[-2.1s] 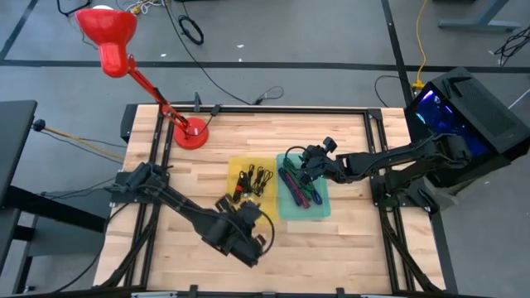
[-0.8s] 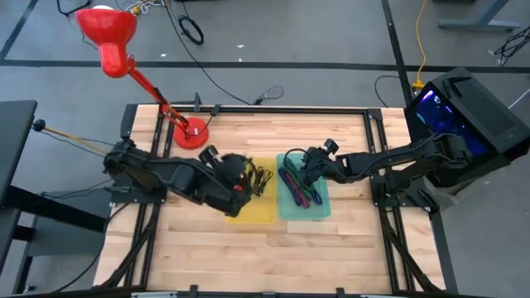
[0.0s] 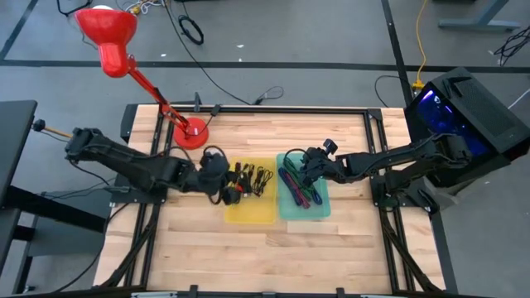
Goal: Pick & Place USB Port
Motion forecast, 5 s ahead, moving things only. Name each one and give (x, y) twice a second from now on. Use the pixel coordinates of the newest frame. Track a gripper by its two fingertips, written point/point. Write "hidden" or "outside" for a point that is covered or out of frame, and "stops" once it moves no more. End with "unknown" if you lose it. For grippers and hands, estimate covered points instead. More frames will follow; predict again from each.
robot's left gripper: (238, 176)/(238, 176) (248, 177)/(248, 177) (247, 179)/(247, 179) (247, 176)/(249, 180) (249, 166)/(252, 172) (250, 162)/(252, 169) (255, 154)/(257, 161) (240, 150)/(242, 156) (224, 153)/(226, 159) (220, 156)/(221, 162) (219, 157)/(220, 162)
robot's right gripper: (301, 160)/(306, 154) (300, 160)/(305, 154) (299, 159)/(304, 153) (299, 159)/(304, 153) (282, 174)/(283, 166) (311, 168)/(311, 160) (316, 170)/(316, 162) (317, 167)/(318, 160) (317, 167)/(319, 161) (318, 165)/(319, 159) (319, 160)/(321, 154)

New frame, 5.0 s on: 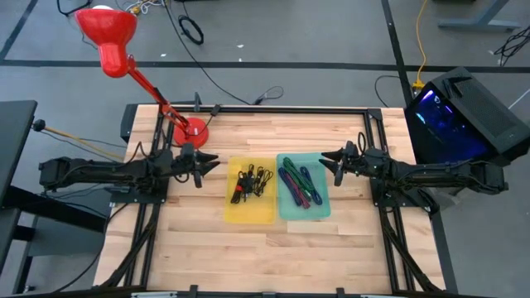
robot's left gripper: (219, 157)/(220, 162) (219, 157)/(220, 162) (216, 154)/(218, 159) (205, 146)/(205, 152) (194, 141)/(193, 147) (195, 138)/(196, 143) (205, 147)/(206, 152) stops
robot's right gripper: (319, 160)/(321, 154) (319, 160)/(321, 154) (324, 153)/(326, 147) (344, 144)/(345, 138) (354, 141)/(354, 134) (353, 140)/(353, 134) (337, 155)/(338, 148) (332, 164)/(333, 156) stops

